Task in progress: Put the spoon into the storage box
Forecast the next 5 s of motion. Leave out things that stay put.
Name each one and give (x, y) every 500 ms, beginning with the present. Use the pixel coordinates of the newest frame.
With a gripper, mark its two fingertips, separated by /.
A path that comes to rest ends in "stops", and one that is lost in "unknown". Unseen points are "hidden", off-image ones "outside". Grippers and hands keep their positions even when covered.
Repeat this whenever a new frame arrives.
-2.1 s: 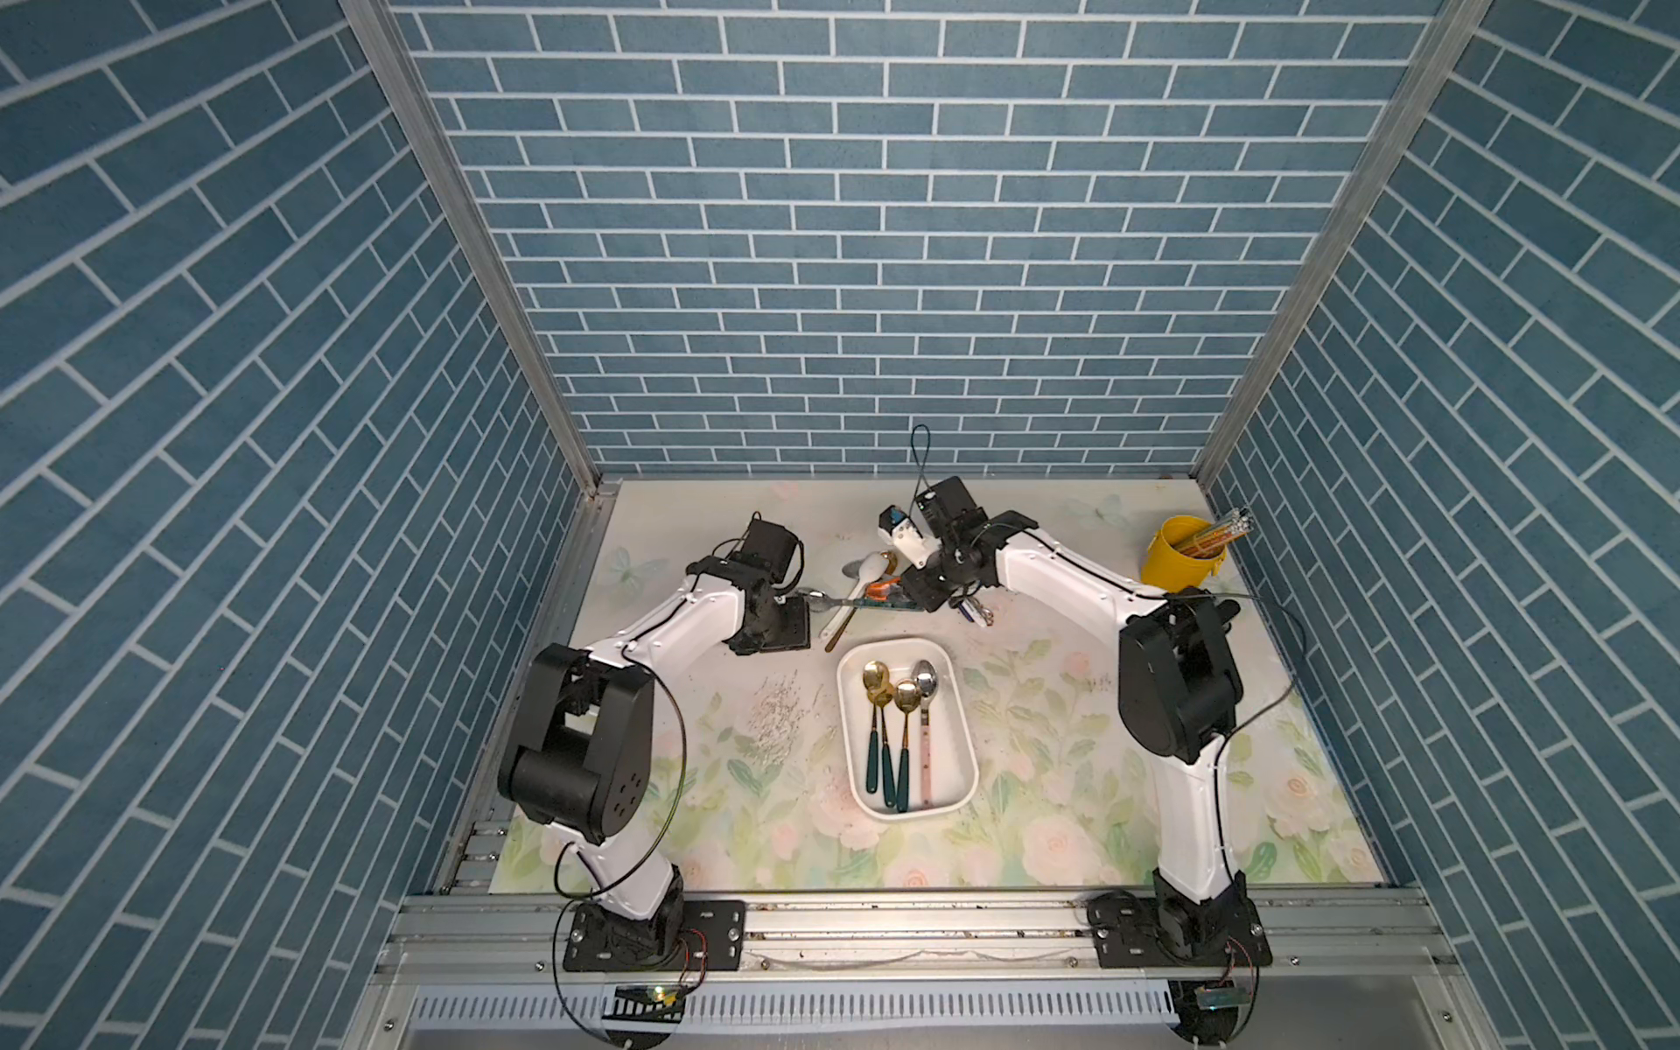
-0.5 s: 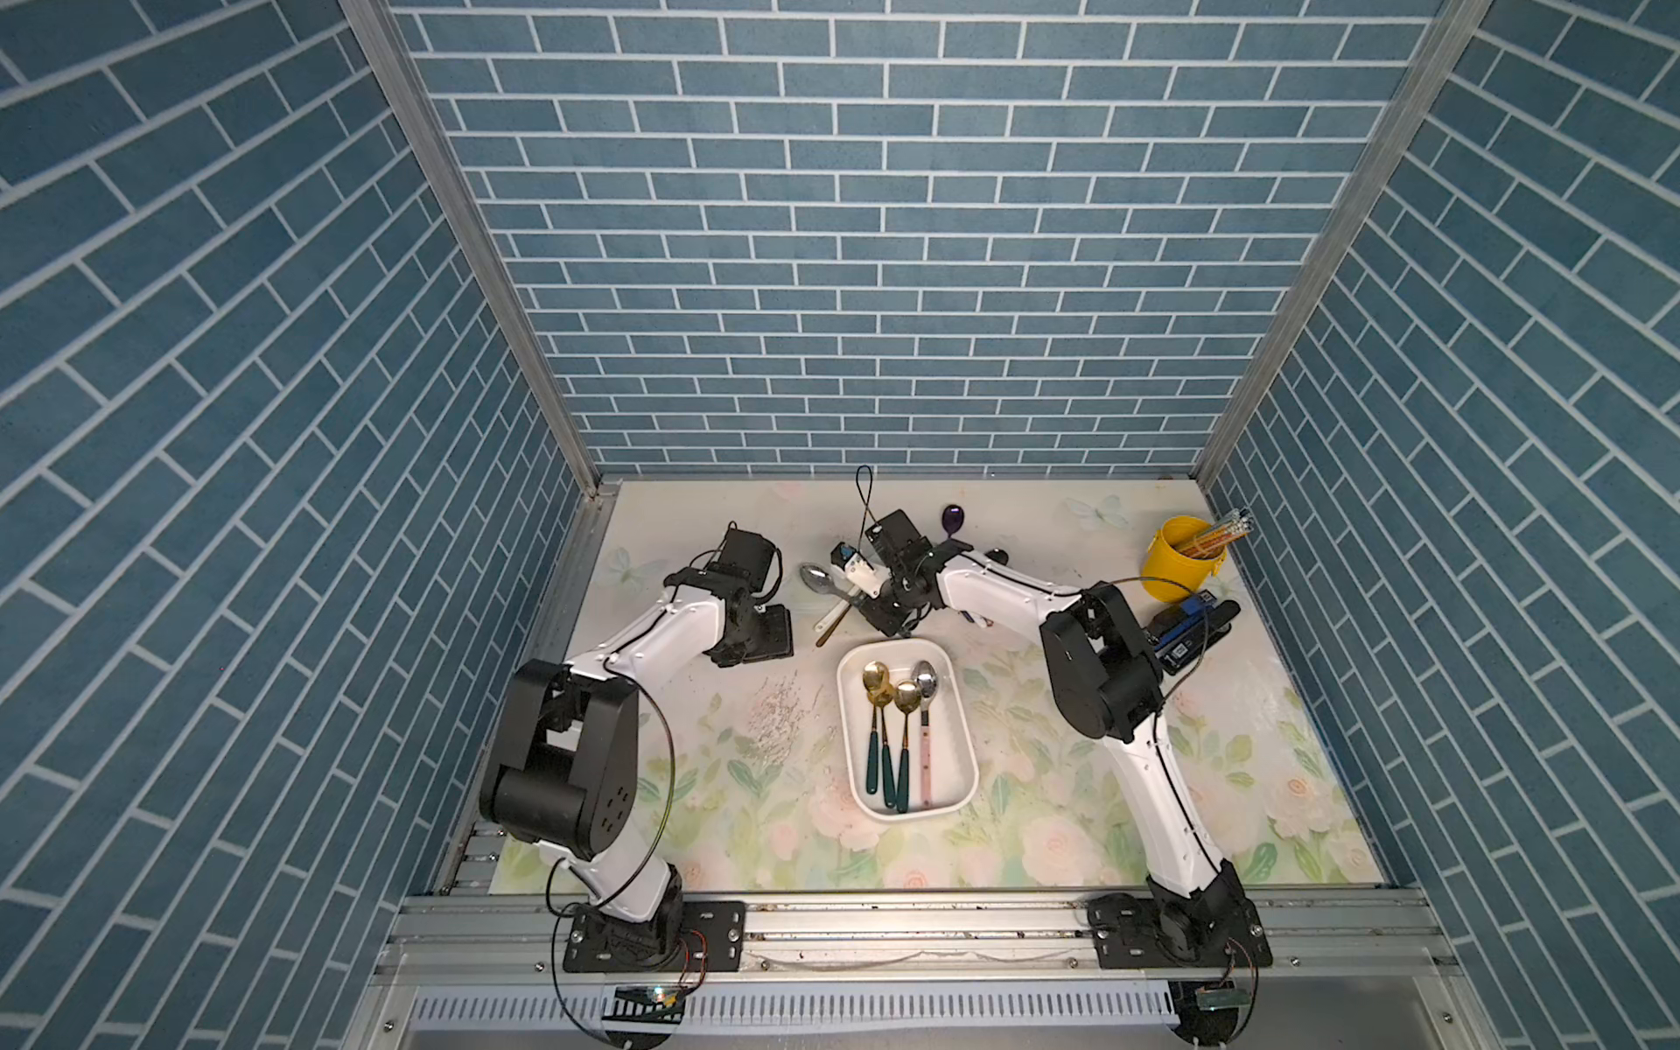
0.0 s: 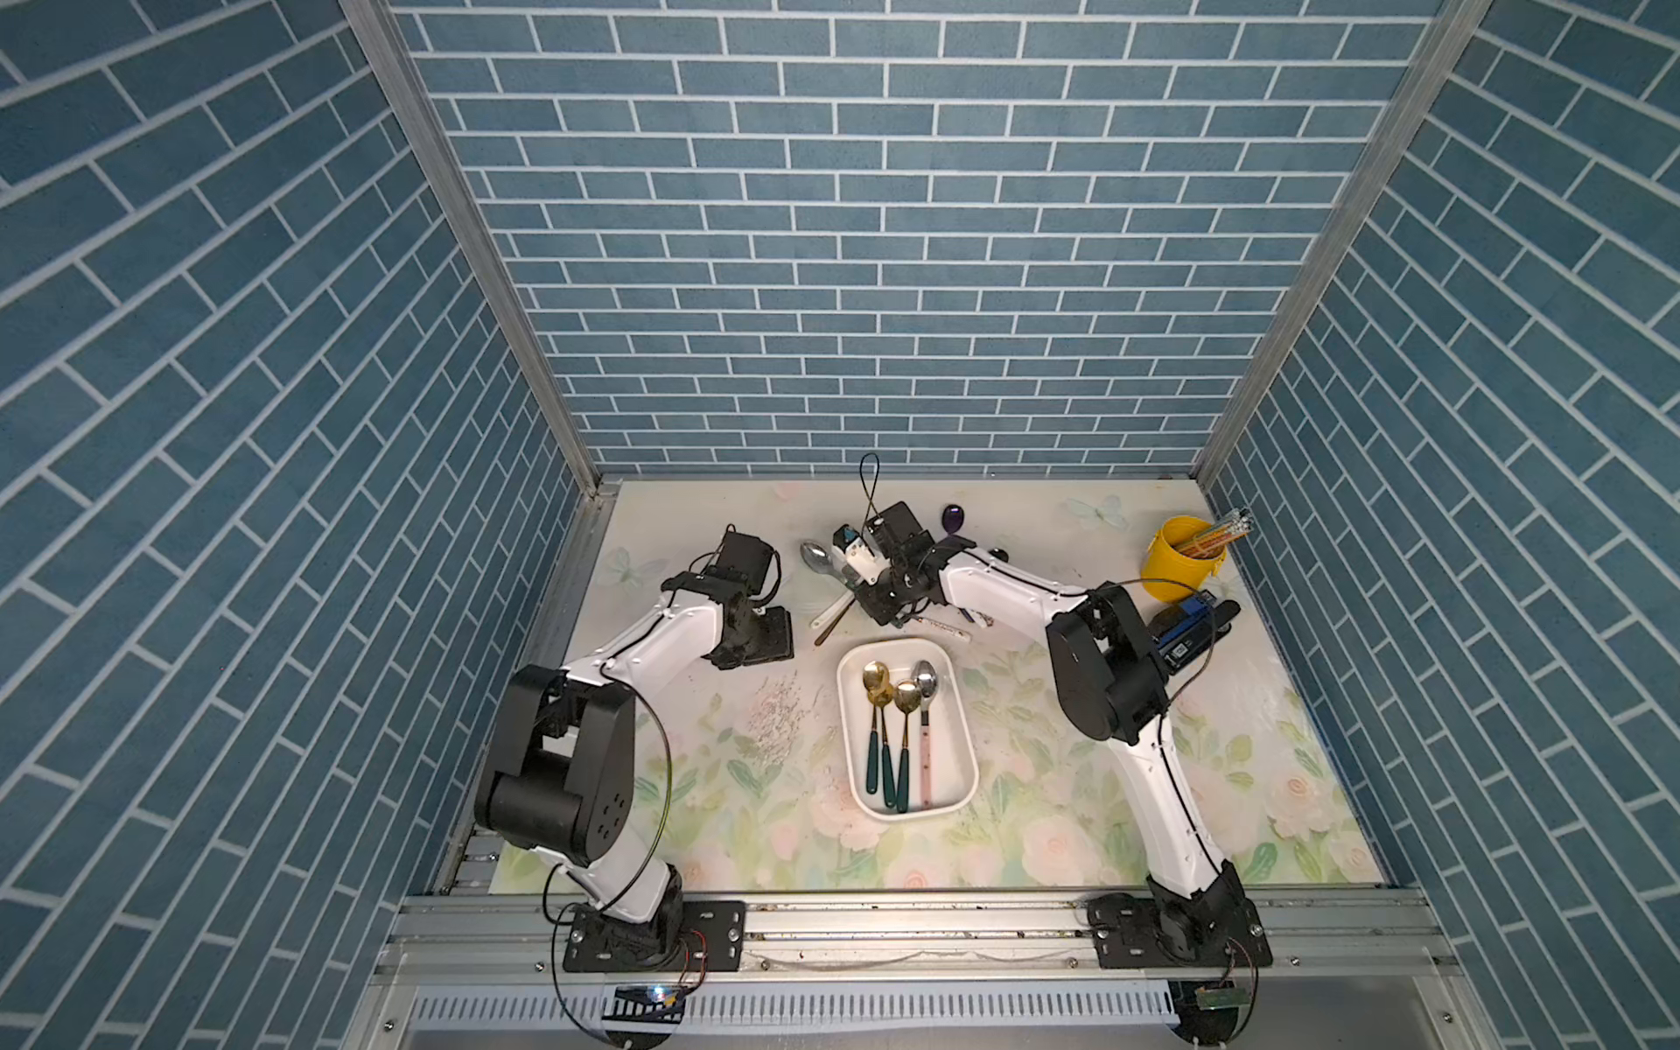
silver spoon with teal handle: (850, 577) (856, 538) (908, 601) (916, 668) (921, 715) (921, 726) stops
robot's left gripper: (751, 655)/(788, 648) (752, 657)/(790, 650) (760, 649)/(796, 640) (761, 641)/(798, 629) (759, 650)/(799, 636) (753, 651)/(801, 636) (782, 582)/(829, 583) (812, 589)/(850, 601) stops
robot's right gripper: (860, 602)/(865, 597) (867, 563)/(873, 559) (912, 623)/(919, 621) (926, 718)/(933, 715) (924, 739)/(932, 738) (912, 732)/(933, 727) (932, 672)/(953, 666) (972, 663)/(994, 658) stops

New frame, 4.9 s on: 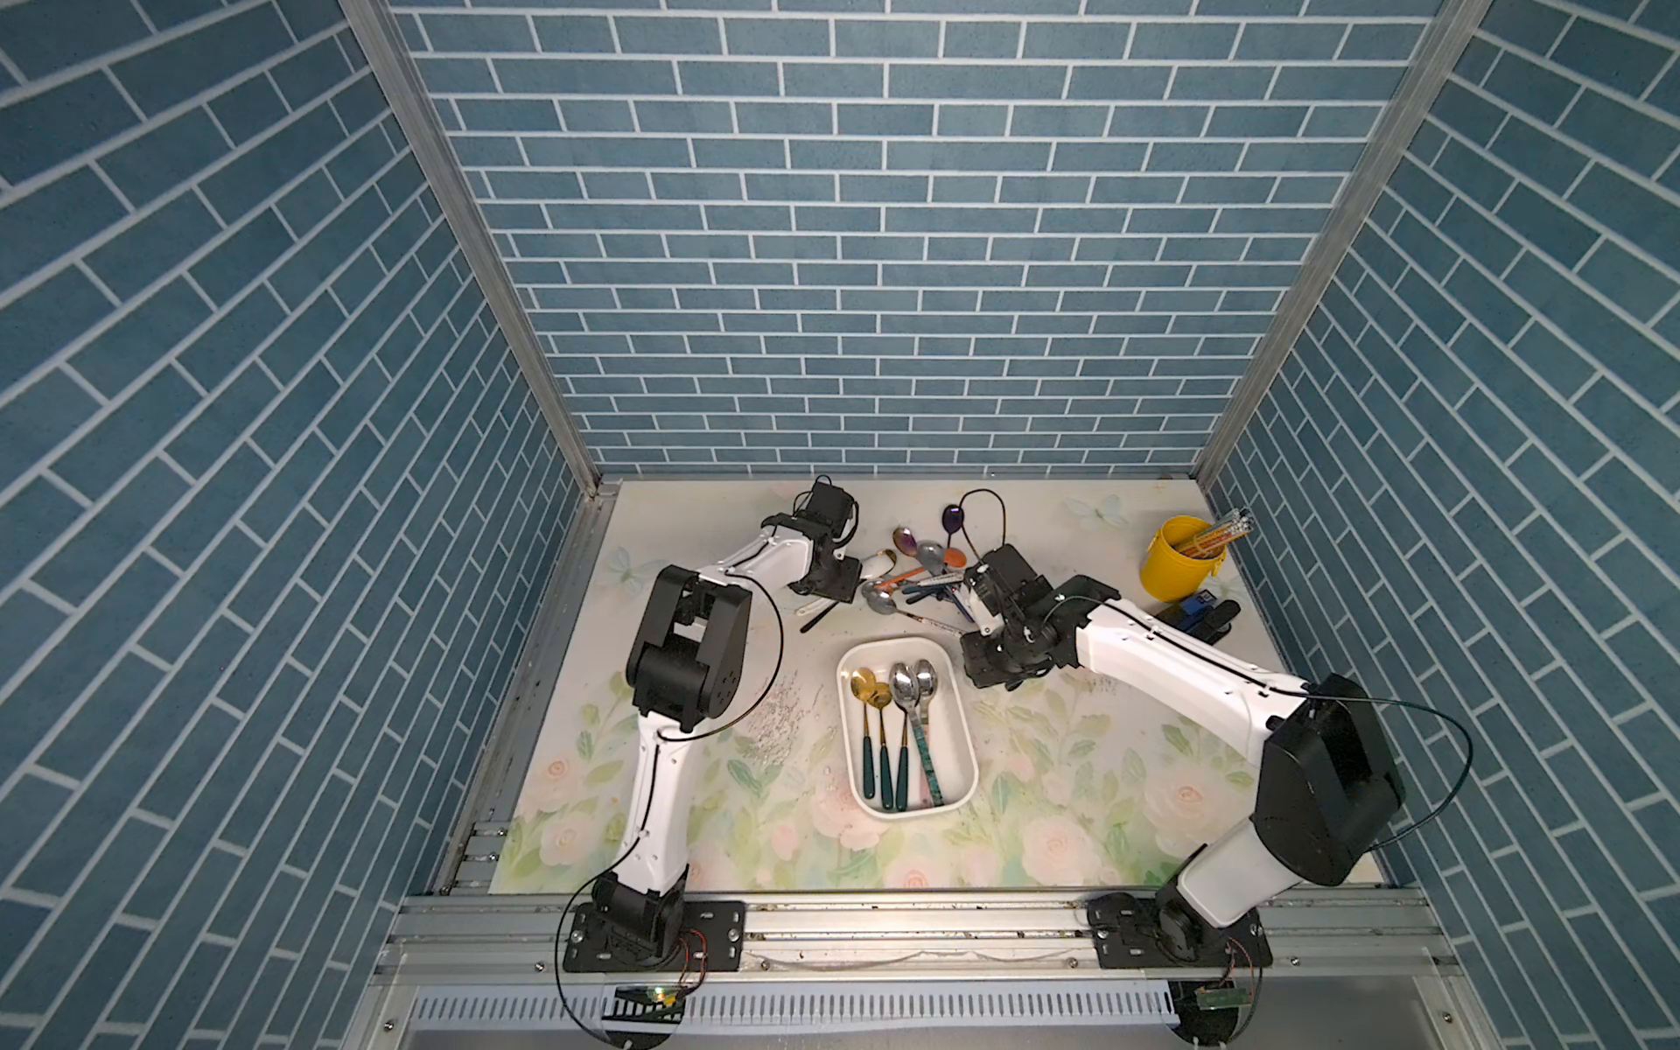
white spoon: (848, 580) (844, 577) (843, 575) (838, 574) (829, 572) (824, 574) (827, 586) (839, 607) (853, 667) (856, 716) (856, 730)
robot's left gripper: (817, 582)/(849, 590) (811, 579)/(844, 586) (813, 582)/(845, 590) (816, 585)/(834, 590) (819, 592)/(827, 594) (825, 595)/(828, 596) (822, 603)/(824, 603) (832, 637)/(835, 636) (869, 692)/(872, 691) (866, 731)/(869, 730) (855, 746)/(870, 739)
robot's right gripper: (969, 670)/(990, 665) (967, 674)/(988, 668) (963, 678)/(984, 673) (962, 679)/(982, 674) (960, 677)/(980, 672) (961, 680)/(982, 675) (966, 685)/(987, 680) (980, 725)/(1000, 721) (948, 747)/(969, 742) (953, 750)/(974, 744) (955, 732)/(976, 724)

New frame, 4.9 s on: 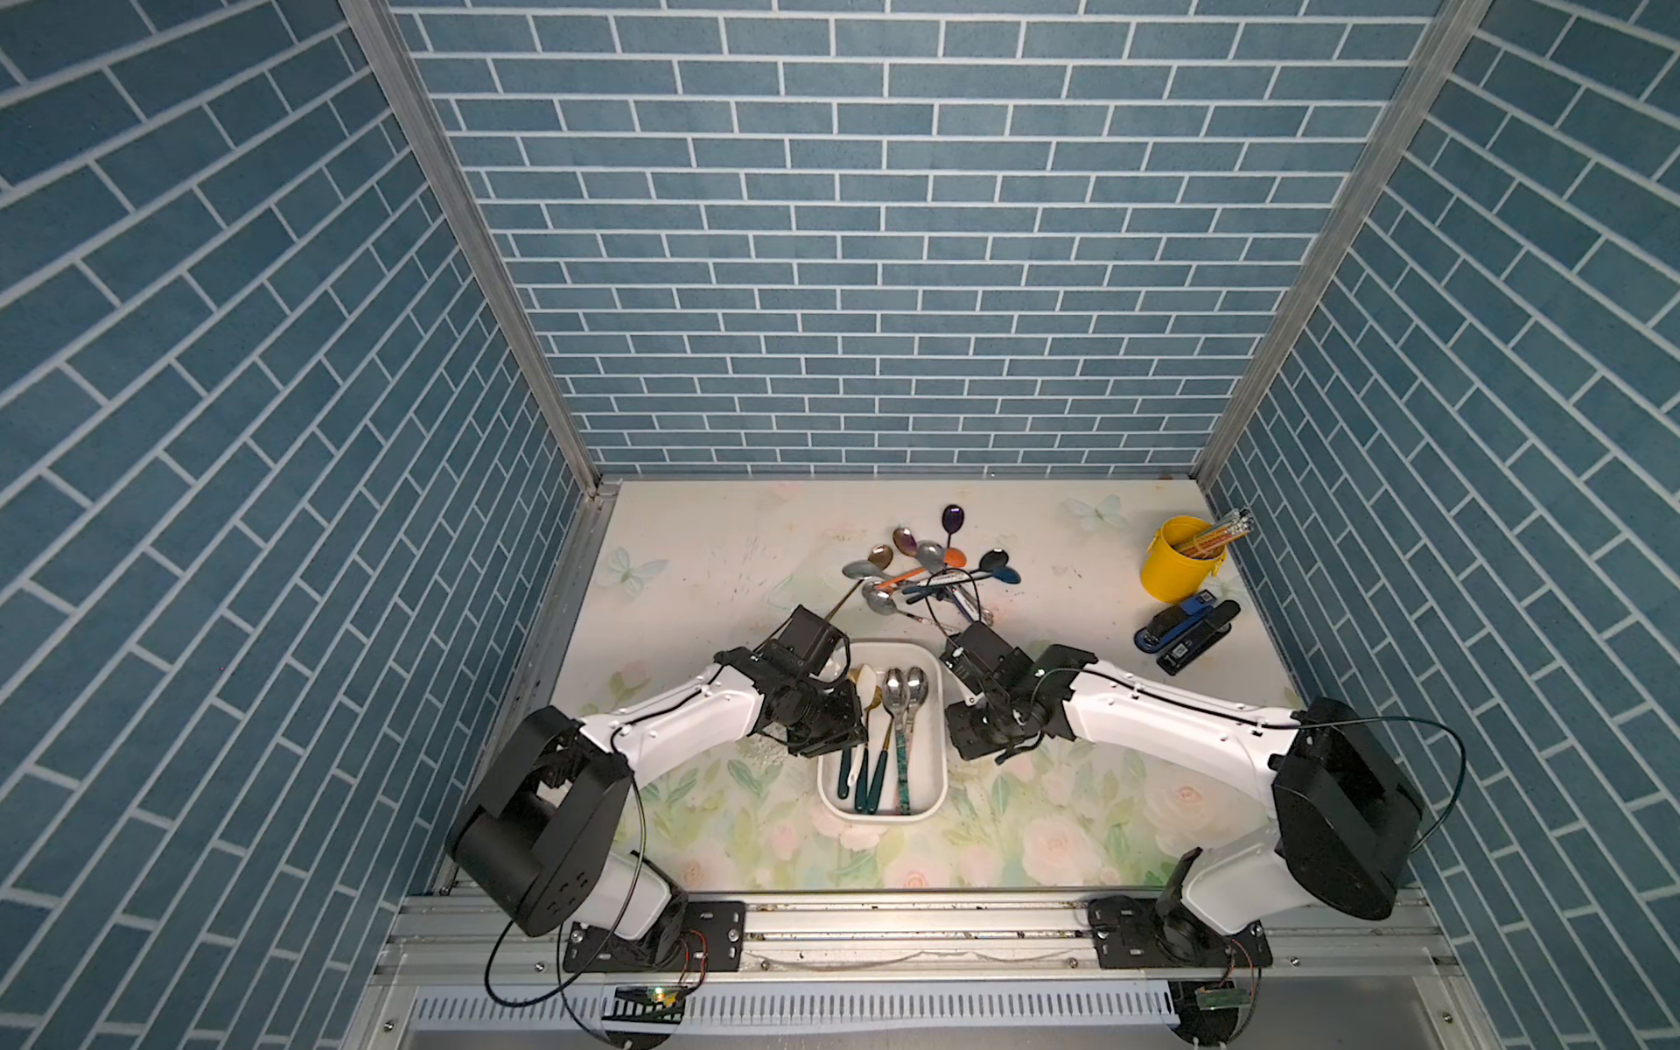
silver spoon with pale pink handle: (913, 614) (913, 614) (913, 614) (913, 614) (913, 614) (913, 614) (913, 614) (918, 607) (928, 589) (946, 593) (923, 632)
robot's left gripper: (860, 742)/(867, 738) (851, 697)/(880, 689) (826, 595)/(861, 598) (812, 596)/(845, 605) (793, 603)/(827, 610) (798, 620)/(832, 625) (803, 637)/(837, 641) (806, 650)/(839, 653) (816, 664)/(846, 667) (826, 669)/(843, 666) (816, 661)/(828, 655)
robot's right gripper: (955, 739)/(976, 732) (961, 705)/(983, 697) (969, 680)/(990, 674) (960, 611)/(980, 603) (935, 616)/(951, 606) (928, 630)/(942, 619) (917, 638)/(922, 632) (917, 634)/(921, 629) (926, 598)/(931, 595) (946, 604)/(952, 602) (916, 648)/(922, 646)

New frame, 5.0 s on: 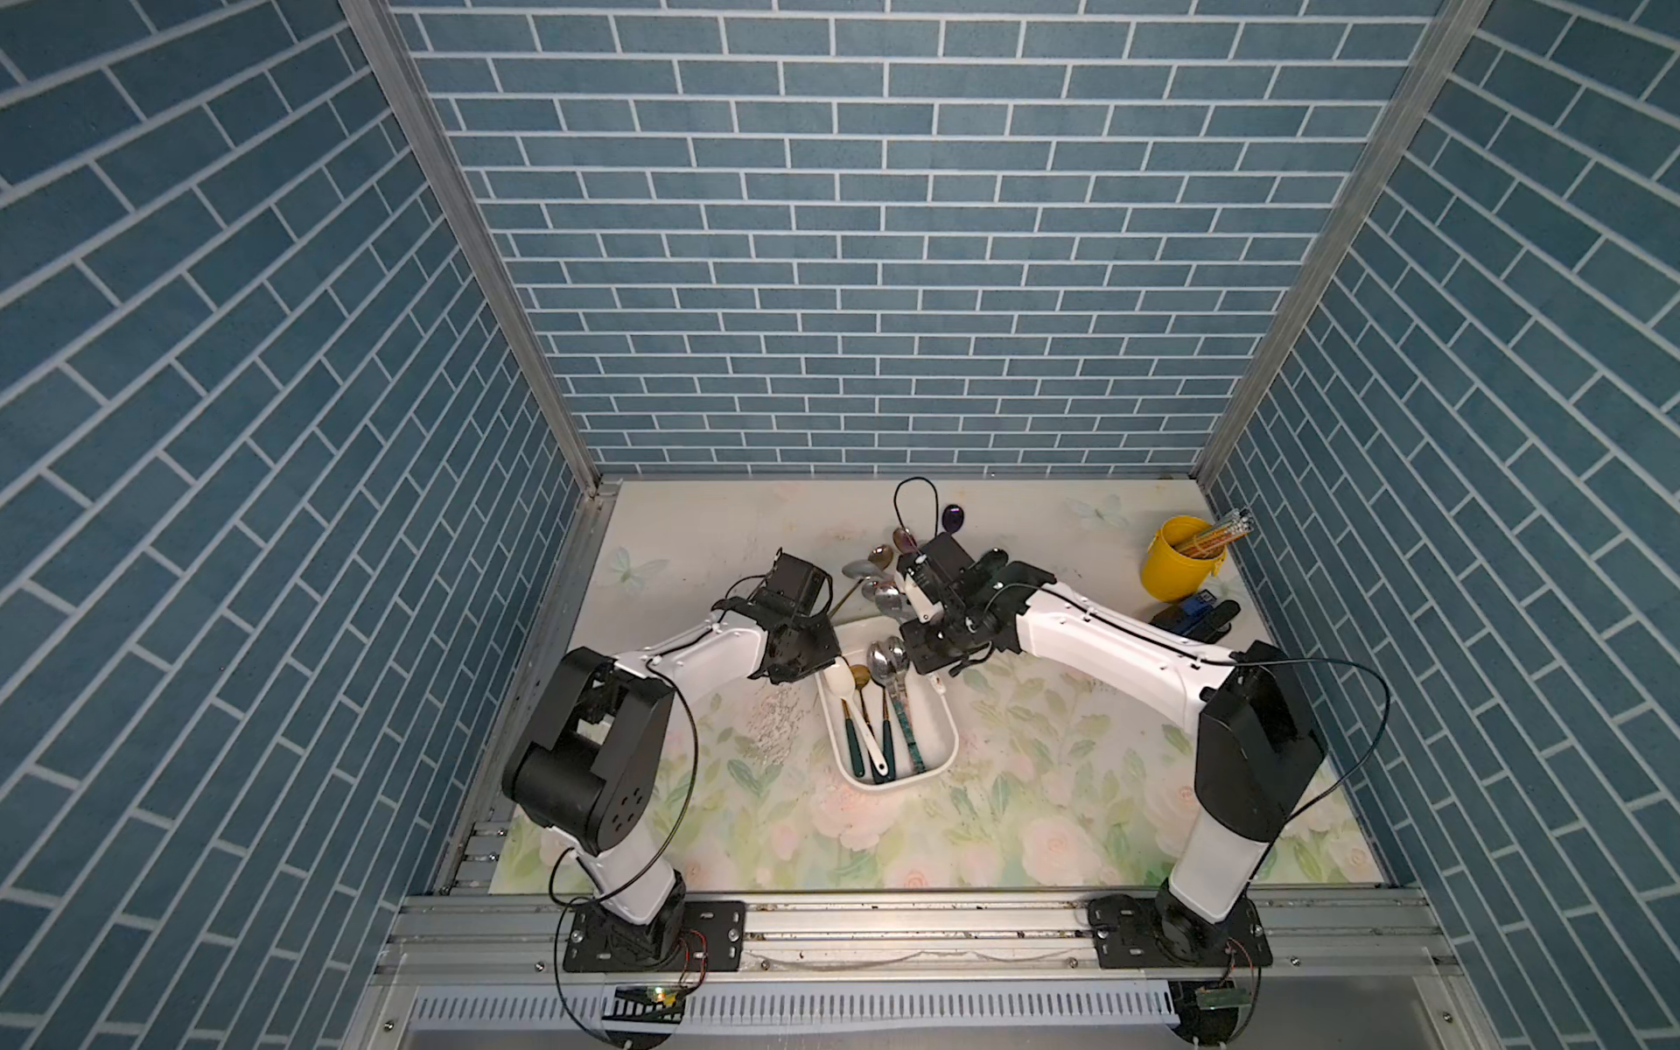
silver spoon with pale pink handle: (921, 635) (912, 677) (915, 694) (919, 698) (923, 699) (940, 709) stops
robot's left gripper: (816, 660)/(829, 655) (818, 661)/(836, 651) (819, 667)/(837, 658) (812, 681)/(833, 675) (828, 686)/(847, 687) (850, 695)/(867, 699) (850, 674)/(872, 678) (844, 654)/(867, 657) stops
robot's right gripper: (915, 652)/(921, 649) (907, 686)/(913, 684) (909, 705)/(916, 702) (905, 684)/(924, 677) (953, 588)/(975, 585) (946, 559)/(965, 552) (969, 617)/(982, 611) (970, 611)/(980, 606) (972, 612)/(977, 609) (982, 608)/(986, 606) (978, 602)/(988, 596)

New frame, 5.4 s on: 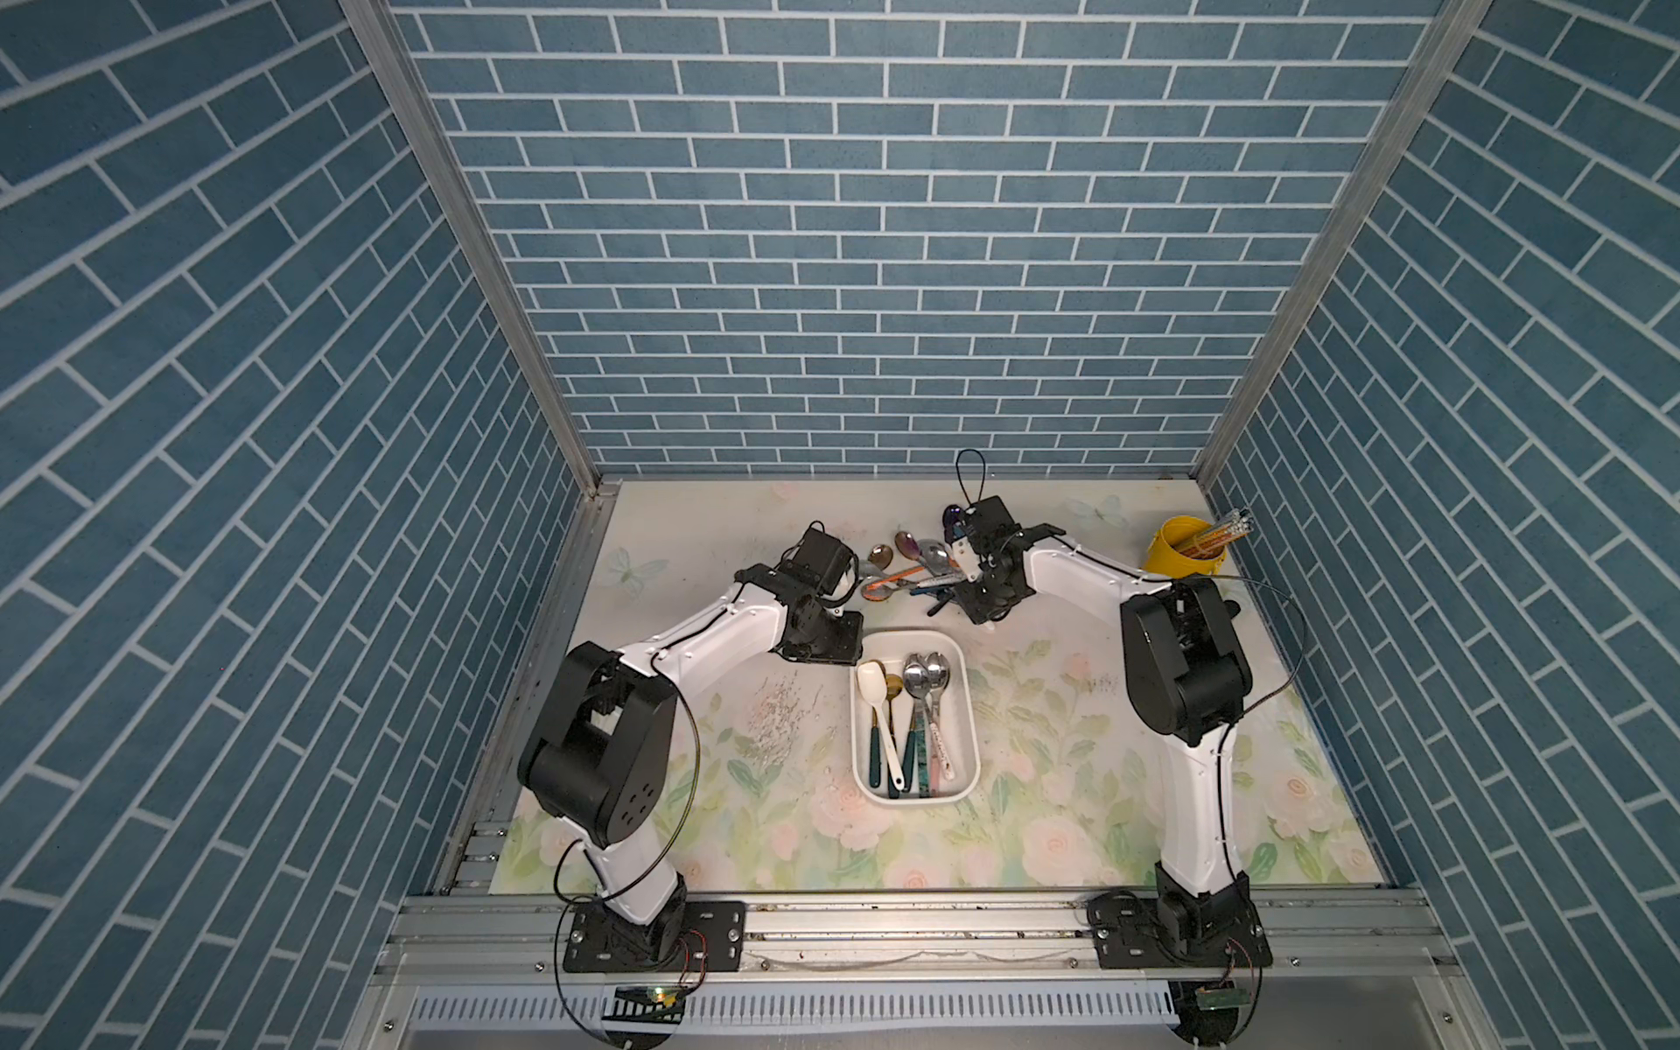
silver spoon with white handle: (961, 588) (958, 588) (955, 575) (965, 582) (968, 587) (967, 589) (966, 591) (964, 598) (983, 650) (1002, 681) (983, 656)
dark blue spoon: (977, 585) (977, 585) (977, 585) (982, 587) (984, 588) (984, 588) (984, 588) (984, 588) (1004, 604) stops
robot's right gripper: (972, 609)/(984, 602) (967, 612)/(979, 605) (968, 612)/(974, 608) (987, 621)/(991, 618) (1015, 621)/(1018, 619) (993, 633)/(1009, 626) (979, 637)/(997, 629) (977, 634)/(983, 631) (983, 682)/(989, 680) (1011, 710)/(1018, 708) (996, 685)/(1003, 683)

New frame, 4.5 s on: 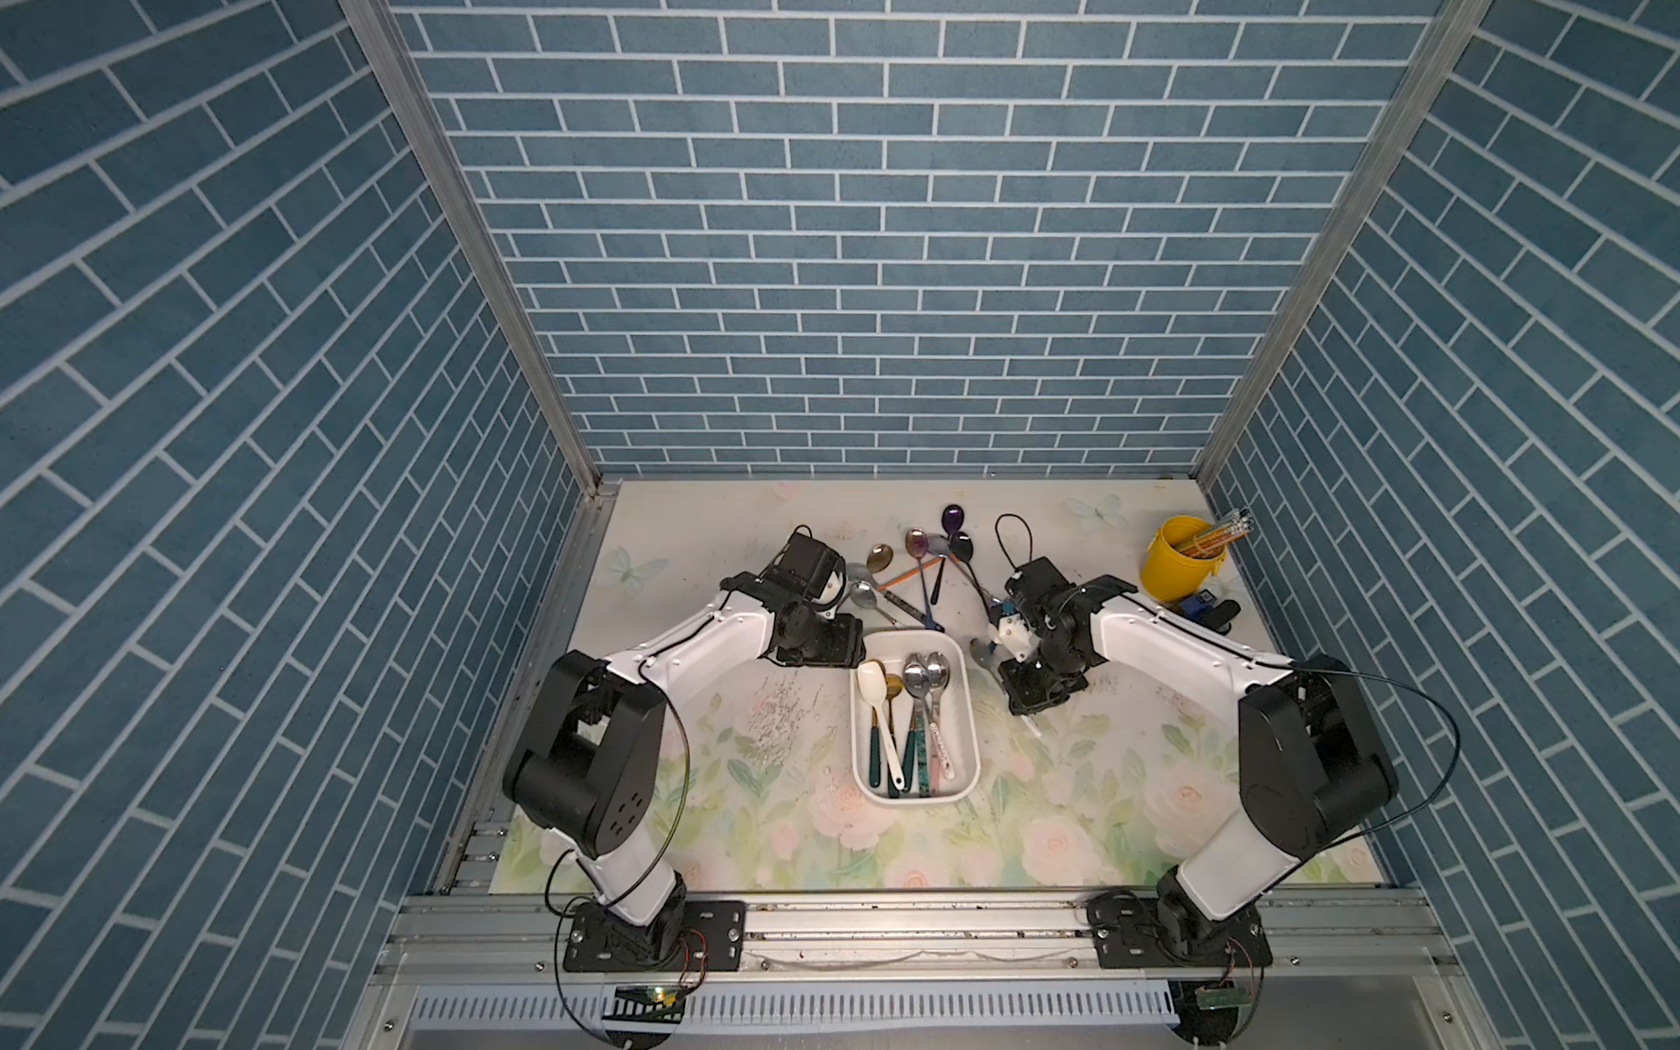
silver spoon with white handle: (1003, 682) (982, 654) (933, 681) (920, 712) (912, 721) stops
robot's left gripper: (828, 655)/(864, 655) (829, 673)/(863, 668) (832, 690)/(859, 678) (820, 668)/(850, 654) (806, 666)/(840, 655) (808, 649)/(845, 648) (823, 660)/(859, 666) stops
robot's right gripper: (1013, 711)/(1020, 709) (990, 684)/(997, 682) (931, 709)/(938, 707) (934, 738)/(941, 737) (921, 738)/(934, 737) (915, 699)/(938, 696) (998, 633)/(1028, 638) (1003, 616)/(1031, 622) (1001, 615)/(1026, 621) stops

